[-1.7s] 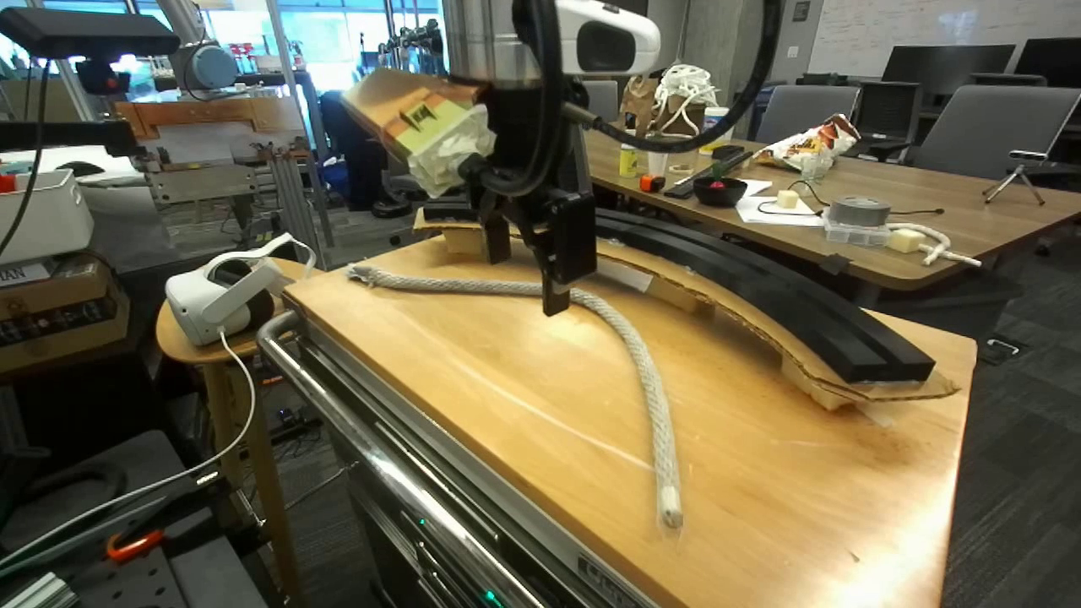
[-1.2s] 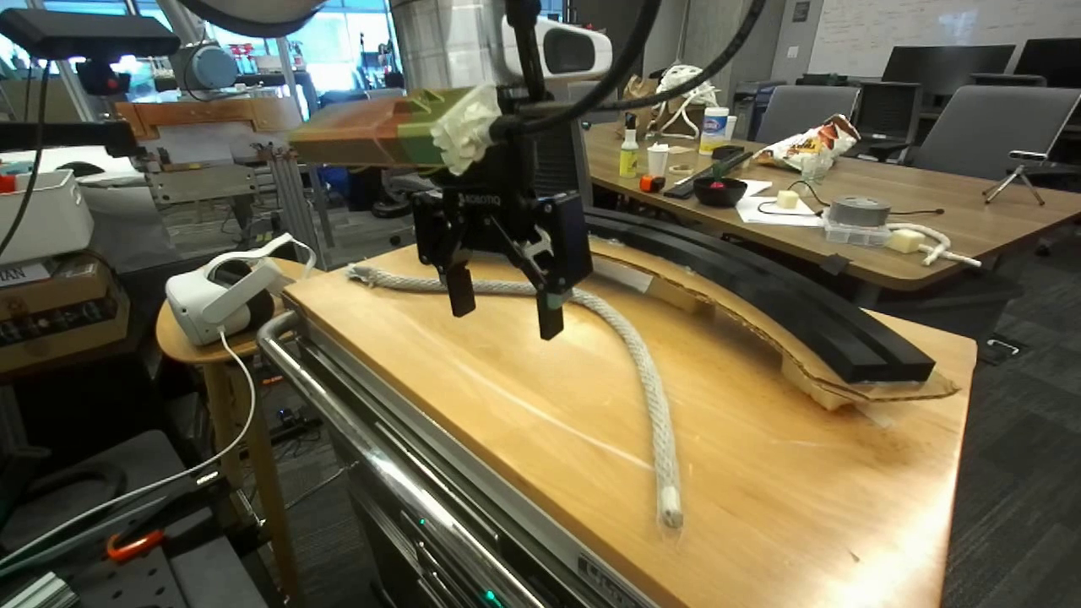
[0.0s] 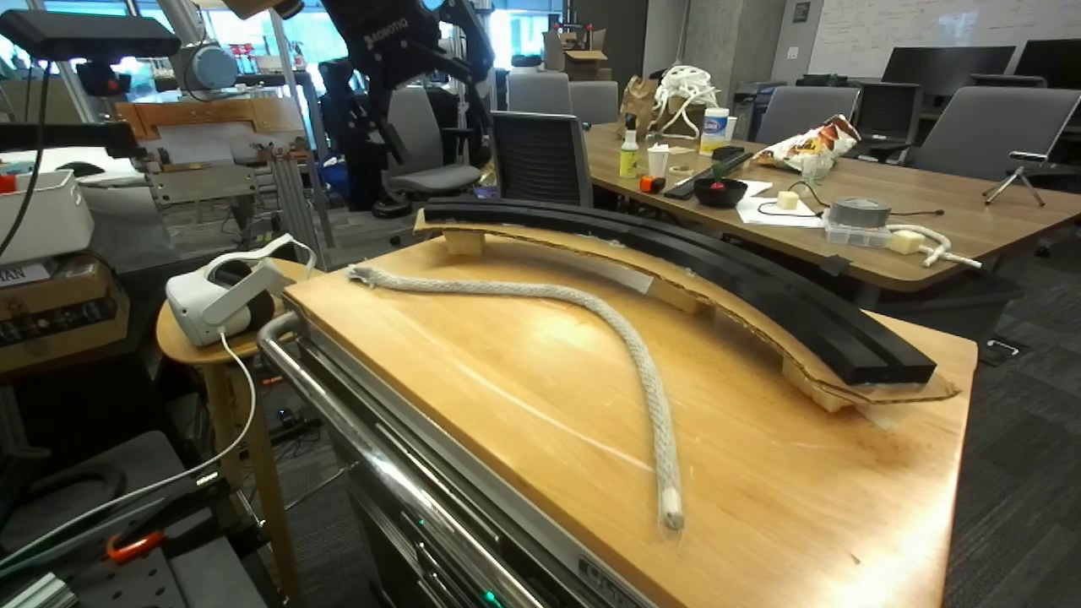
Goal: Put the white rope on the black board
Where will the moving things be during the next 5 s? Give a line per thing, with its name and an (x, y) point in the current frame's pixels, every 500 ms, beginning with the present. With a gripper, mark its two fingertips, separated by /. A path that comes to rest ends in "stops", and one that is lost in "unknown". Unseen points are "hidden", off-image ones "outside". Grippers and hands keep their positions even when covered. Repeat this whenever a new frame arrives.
gripper: (488, 125)/(410, 160) (486, 132)/(410, 173) (423, 104)/(356, 138) (433, 128)/(365, 155) (406, 171)/(350, 197) (401, 212)/(347, 234) (392, 244)/(338, 266) (412, 262)/(365, 286) (406, 284)/(381, 297) (404, 282)/(398, 285) (431, 214)/(426, 218)

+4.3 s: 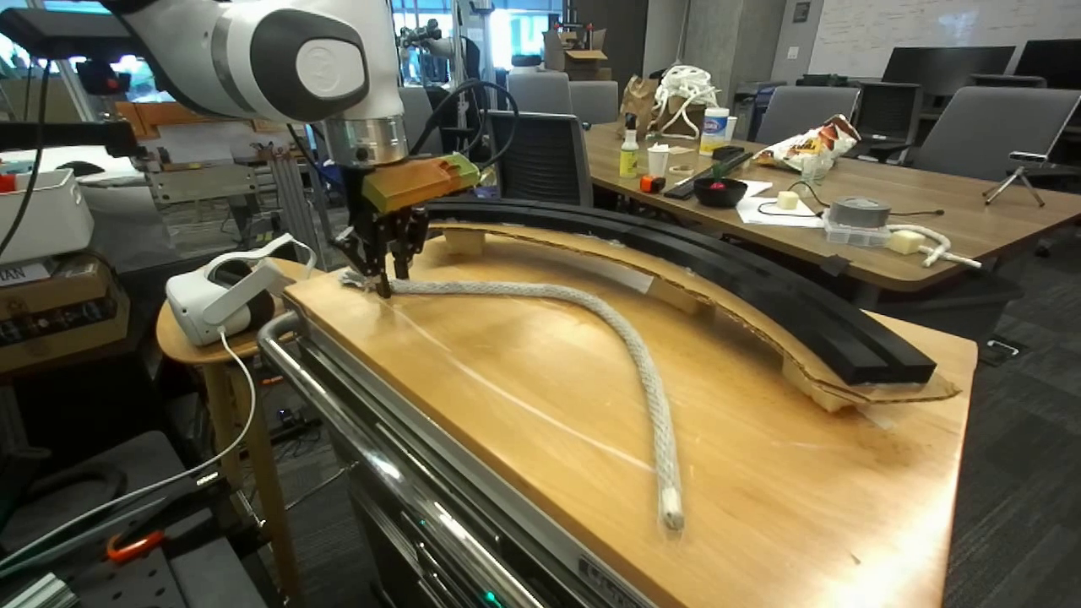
gripper: (403, 285)/(385, 295) (419, 255)/(413, 258) (439, 177)/(435, 182) (460, 162)/(457, 166) (483, 173)/(479, 177) (488, 191)/(485, 193) (474, 193)/(471, 194) (481, 192)/(479, 193) (484, 201)/(481, 202) (489, 193)/(480, 196) (508, 134)/(475, 144)

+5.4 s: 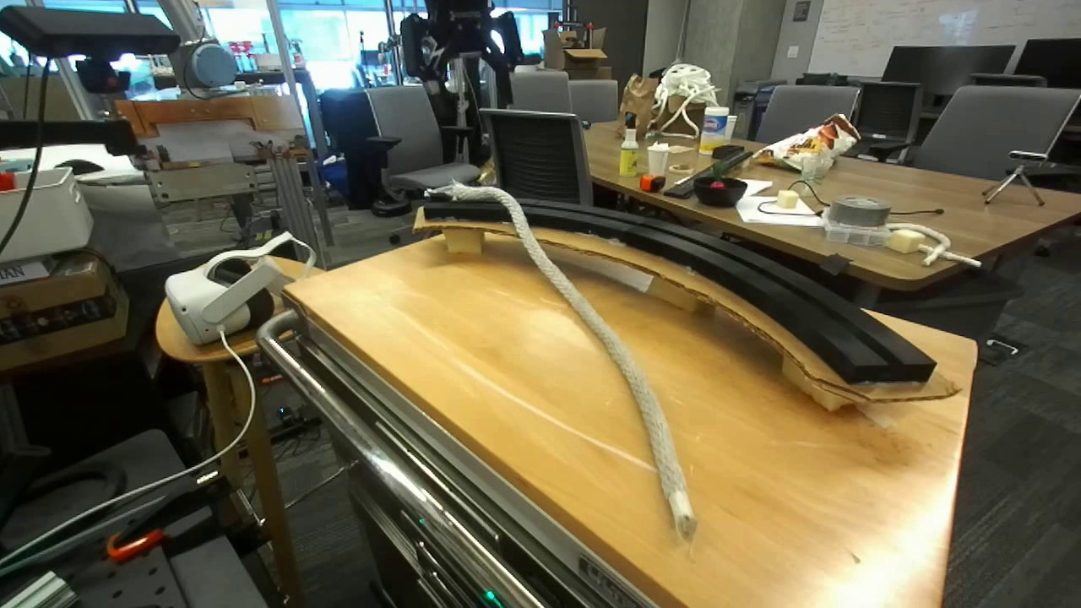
gripper: (506, 106)/(448, 116) (500, 109)/(438, 125) (481, 164)/(418, 187) (464, 190)/(400, 214) (469, 204)/(399, 222) (482, 210)/(412, 229) (506, 240)/(436, 263) (502, 248)/(430, 271) (507, 223)/(436, 246) (577, 201)/(503, 220) (625, 259)/(545, 266)

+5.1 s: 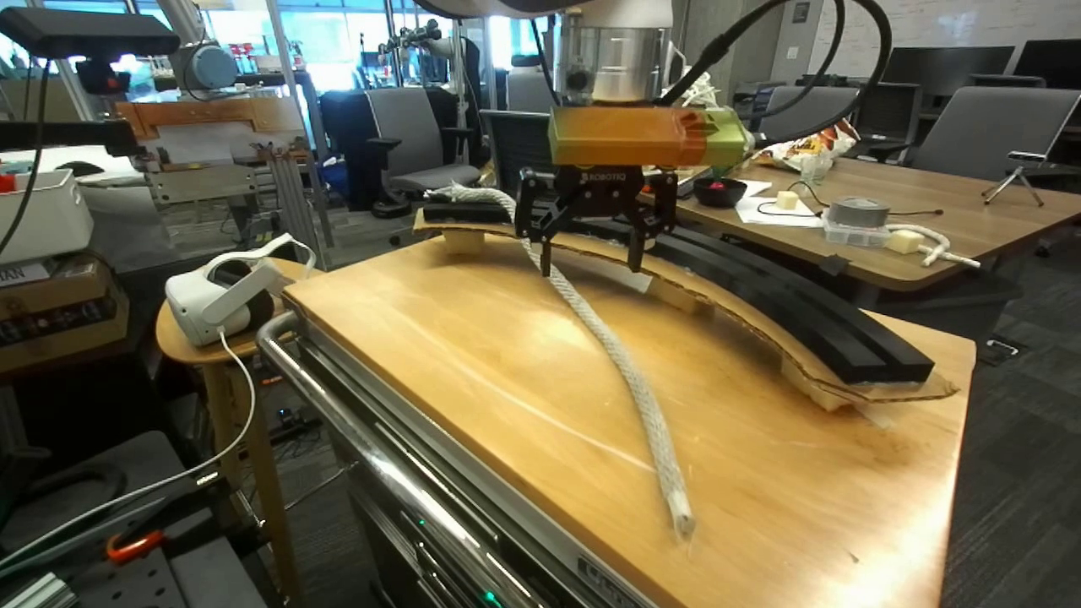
white rope: (593, 319) (593, 319) (593, 319) (593, 319) (593, 319) (601, 315) (623, 292) (611, 273) (594, 254) (586, 213) (586, 183)
gripper: (630, 271)/(548, 276) (631, 307)/(550, 307) (624, 318)/(547, 321) (639, 328)/(574, 335) (626, 340)/(596, 343) (622, 340)/(613, 341) (649, 316)/(641, 318) (650, 278)/(641, 280) (642, 244)/(634, 246) (639, 200)/(631, 201) (644, 158)/(635, 158)

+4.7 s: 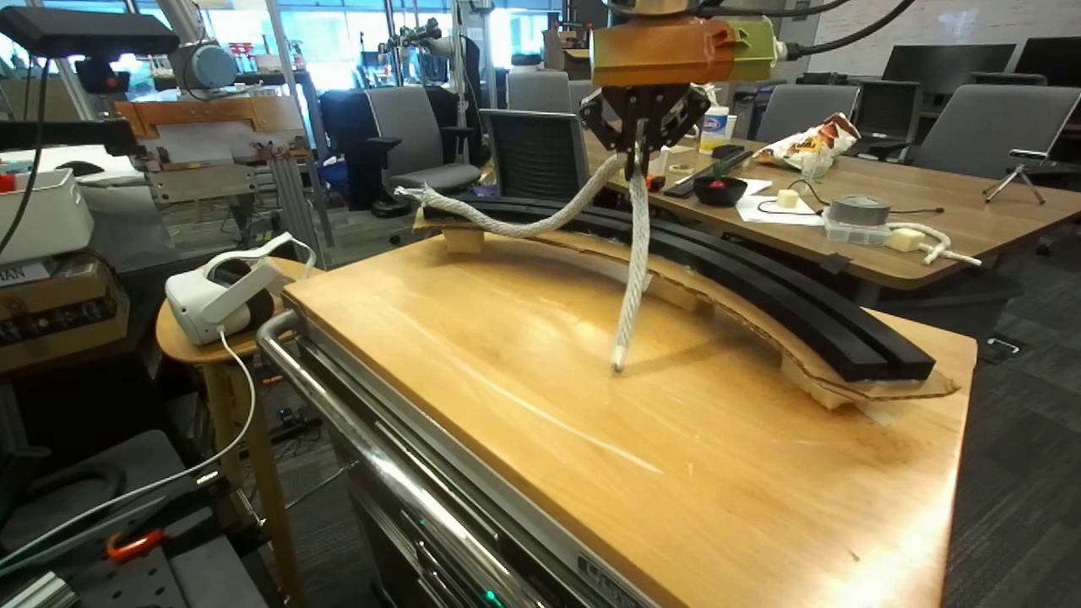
white rope: (584, 198) (586, 177) (579, 174) (596, 181) (618, 187) (618, 213) (627, 220) stops
gripper: (639, 181)/(631, 182) (644, 153)/(635, 153) (638, 149)/(630, 148) (657, 161)/(648, 162) (671, 184)/(663, 185) (676, 226)/(668, 230) (685, 239)/(677, 244) (699, 204)/(653, 225) (737, 163)/(642, 195) (714, 201)/(612, 228) (710, 264)/(618, 292)

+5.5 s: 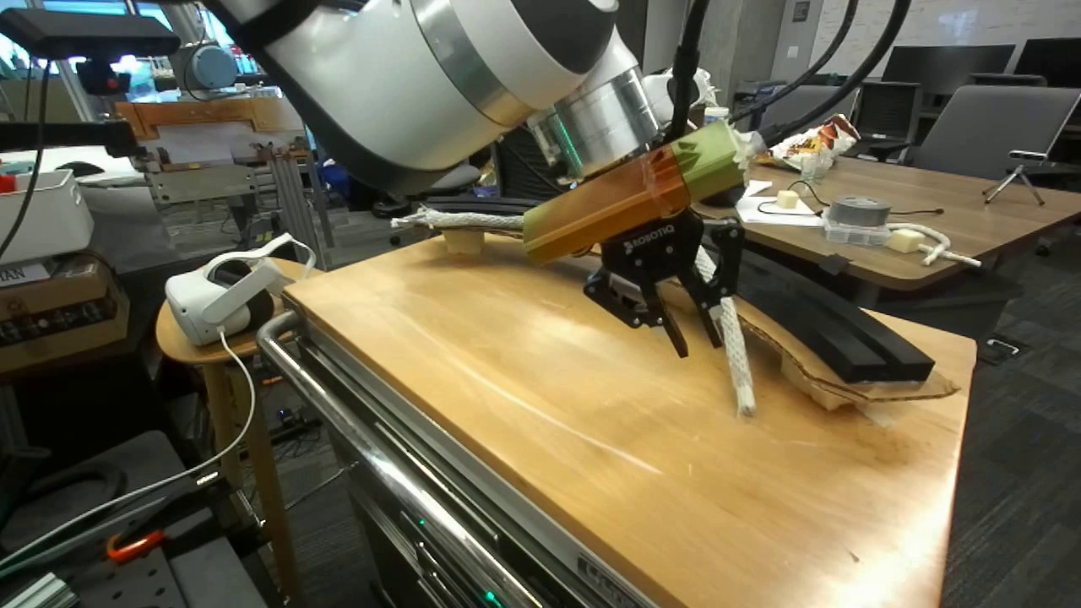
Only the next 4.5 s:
white rope: (628, 218) (628, 218) (628, 218) (628, 218) (628, 218) (629, 219) (630, 220) (646, 220) (661, 221) (657, 221)
gripper: (715, 341)/(681, 352) (741, 333)/(689, 350) (766, 311)/(671, 345) (772, 335)/(687, 363) (760, 362)/(712, 376) (745, 373)/(734, 377) (766, 322)/(755, 328) (779, 230)/(769, 237) (825, 217)/(815, 223) (847, 212)/(837, 217)

